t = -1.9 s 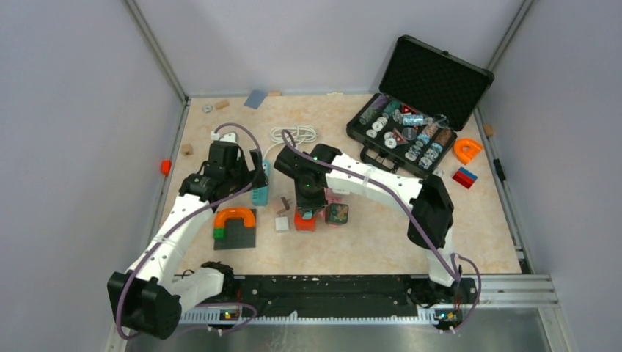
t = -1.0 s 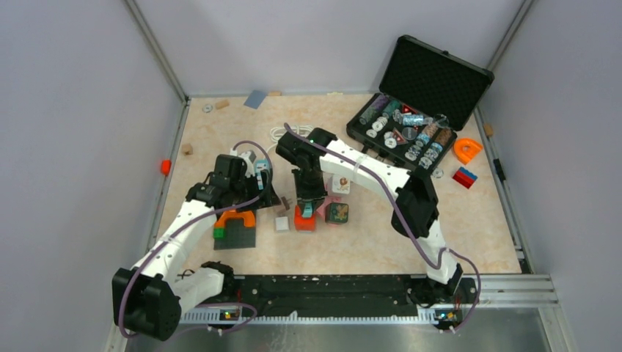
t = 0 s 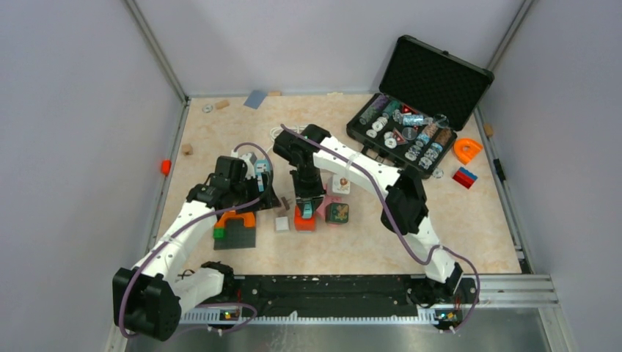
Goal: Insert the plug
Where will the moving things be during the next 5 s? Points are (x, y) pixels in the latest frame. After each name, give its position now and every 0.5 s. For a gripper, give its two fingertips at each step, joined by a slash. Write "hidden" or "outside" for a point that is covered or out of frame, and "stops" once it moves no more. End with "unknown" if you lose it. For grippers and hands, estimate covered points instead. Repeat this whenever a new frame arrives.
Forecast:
robot's left gripper: (259, 208)/(280, 204) (259, 209)/(279, 205) (258, 211)/(279, 207) (258, 211)/(279, 206) (256, 210)/(278, 205) (255, 209)/(277, 204) (256, 207)/(278, 201) (262, 207)/(284, 202) (274, 206)/(292, 201) stops
robot's right gripper: (306, 216)/(312, 216) (306, 220)/(313, 219) (305, 220)/(311, 219) (305, 223)/(312, 222) (305, 223)/(312, 222) (298, 227)/(322, 219) (293, 217)/(320, 209) (299, 203)/(327, 198) (310, 203)/(327, 208) (307, 204)/(319, 207) (307, 209)/(313, 210)

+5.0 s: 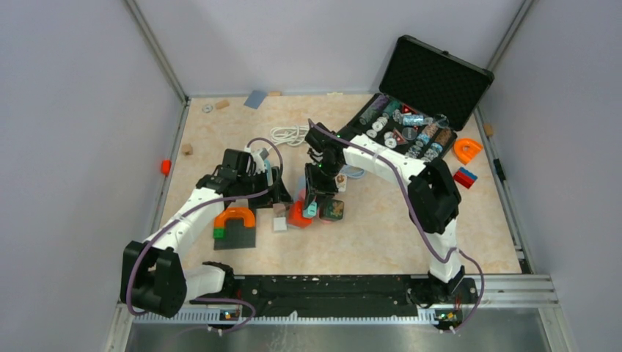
teal plug adapter: (310, 209) (305, 208) (302, 207) (300, 207) (297, 207) stops
robot's left gripper: (274, 205)/(292, 200) (276, 206)/(292, 202) (286, 209)/(290, 207) (287, 208)/(289, 207) (285, 208)/(287, 208) (284, 208)/(285, 208) (285, 208)/(286, 207) (285, 207)/(286, 206) (276, 201)/(294, 194) (281, 204)/(295, 199) (288, 205)/(290, 204)
robot's right gripper: (307, 209)/(313, 210) (302, 209)/(308, 209) (299, 208)/(305, 208) (298, 210)/(304, 209) (295, 211)/(301, 210) (292, 212)/(298, 211) (290, 212)/(299, 210) (284, 215)/(312, 209) (284, 188)/(310, 189) (299, 188)/(323, 192) (300, 193)/(319, 197)

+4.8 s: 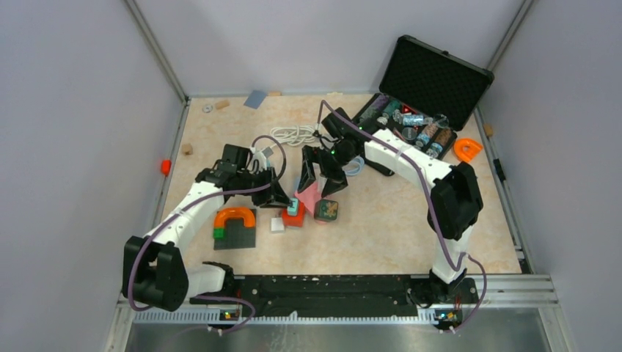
light blue coiled cable: (345, 168) (345, 168) (345, 168) (345, 168) (344, 168) (341, 170) (337, 171) stops
robot's left gripper: (287, 205)/(291, 204) (289, 205)/(291, 205) (289, 205)/(291, 205) (289, 205)/(291, 205) (278, 185)/(297, 180) (283, 188)/(297, 183) (283, 196)/(295, 192) (281, 197)/(298, 190) (292, 189)/(306, 183) (301, 189)/(312, 185) (306, 192)/(309, 191)
robot's right gripper: (300, 192)/(321, 196) (297, 197)/(313, 201) (293, 215)/(297, 215) (295, 215)/(298, 216) (292, 190)/(313, 194) (323, 183)/(344, 189) (334, 204)/(351, 213) (331, 200)/(346, 210) (332, 199)/(346, 209) (331, 195)/(343, 203) (331, 195)/(343, 203)

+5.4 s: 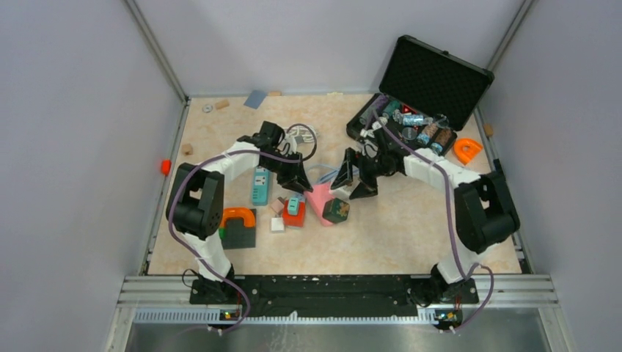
pink triangular power strip: (321, 201) (331, 178) (333, 165) (331, 156) (327, 158) (328, 167) (332, 176) (336, 186) (348, 191) (367, 192) (368, 193)
dark green cube adapter: (335, 210) (343, 194) (341, 184) (336, 178) (330, 177) (334, 179) (341, 187) (349, 194) (353, 198) stops
white printed cube adapter: (343, 188) (355, 166) (359, 157) (359, 153) (351, 156) (350, 160) (353, 166) (355, 173) (365, 184) (382, 199) (383, 200)
light blue coiled cable: (333, 174) (333, 174) (333, 174) (333, 174) (333, 174) (333, 174) (332, 174) (332, 174) (333, 171) (337, 164) (327, 149)
white coiled cable: (293, 135) (293, 135) (293, 135) (293, 135) (293, 135) (293, 135) (293, 135) (293, 135) hidden hidden (275, 131)
robot's left gripper: (308, 191)/(311, 190) (315, 169)/(319, 168) (319, 147)/(321, 146) (317, 141)/(320, 140) (314, 141)/(317, 139) (321, 161)/(325, 158) (350, 198)/(359, 196) (313, 164)/(328, 160) (314, 176)/(328, 174) (329, 177)/(329, 177) (318, 151)/(318, 151)
robot's right gripper: (332, 187)/(349, 197) (367, 145)/(382, 152) (374, 163)/(383, 169) (365, 164)/(368, 166) (354, 154)/(357, 158) (352, 154)/(359, 163) (372, 173)/(387, 182) (348, 167)/(364, 168) (330, 179)/(343, 178) (347, 178)/(364, 179) (356, 177)/(373, 178)

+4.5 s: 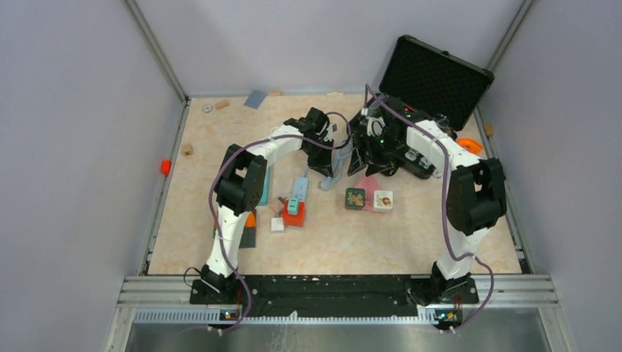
pink triangular power strip: (368, 193) (368, 193) (368, 193) (368, 193) (368, 188) (368, 181) (338, 128) (330, 124) (328, 123) (326, 122) (322, 151)
dark green cube adapter: (355, 198) (355, 198) (355, 198) (355, 198) (358, 196) (364, 191) (347, 137) (340, 134) (337, 131) (335, 129) (331, 159)
white printed cube adapter: (383, 200) (383, 200) (383, 200) (383, 200) (385, 194) (389, 183) (363, 115) (352, 108) (349, 105) (346, 101) (335, 130)
light blue coiled cable: (337, 163) (326, 147) (327, 143) (324, 138) stops
robot's left gripper: (330, 175)/(330, 175) (319, 147)/(319, 147) (330, 141)/(347, 133) (356, 165)/(368, 163) (369, 183)/(375, 182) (369, 180)/(372, 179) (326, 120)/(329, 117) (320, 124)/(320, 119) (319, 117)/(319, 113) (316, 118)/(316, 114) (302, 150)/(311, 132)
robot's right gripper: (349, 174)/(365, 175) (356, 177)/(373, 179) (369, 171)/(387, 176) (387, 191)/(405, 206) (389, 195)/(408, 210) (388, 178)/(406, 192) (386, 135)/(398, 149) (359, 125)/(365, 139) (350, 122)/(353, 134) (343, 124)/(343, 127) (338, 150)/(339, 152)

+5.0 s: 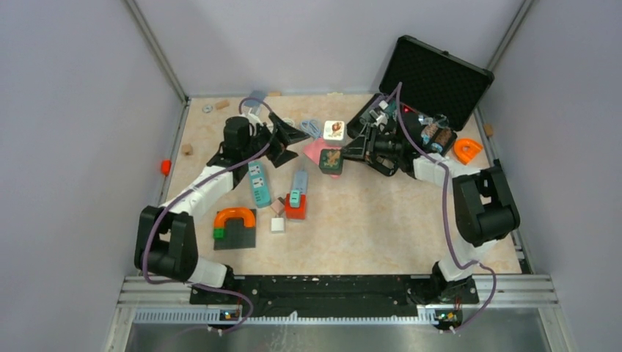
pink triangular power strip: (322, 154) (313, 182) (310, 185) (310, 188) stops
dark green cube adapter: (330, 161) (324, 186) (320, 189) (319, 191) (322, 193) (325, 196) stops
white printed cube adapter: (334, 132) (325, 160) (321, 163) (319, 165) (323, 167) (326, 169) stops
robot's left gripper: (298, 152)/(308, 134) (277, 177)/(295, 161) (278, 183)/(296, 168) (287, 189)/(295, 182) (293, 187)/(294, 186) (297, 188)/(297, 188) (290, 189)/(308, 180) (263, 168)/(288, 161) (258, 209)/(279, 199) (269, 230)/(287, 224) (272, 228)/(283, 225)
robot's right gripper: (337, 153)/(339, 155) (329, 180)/(330, 183) (325, 184)/(326, 187) (323, 185)/(325, 188) (324, 187)/(326, 189) (328, 191)/(331, 193) (330, 193)/(335, 196) (348, 187)/(364, 190) (352, 178)/(373, 180) (352, 177)/(372, 180) (350, 165)/(371, 168)

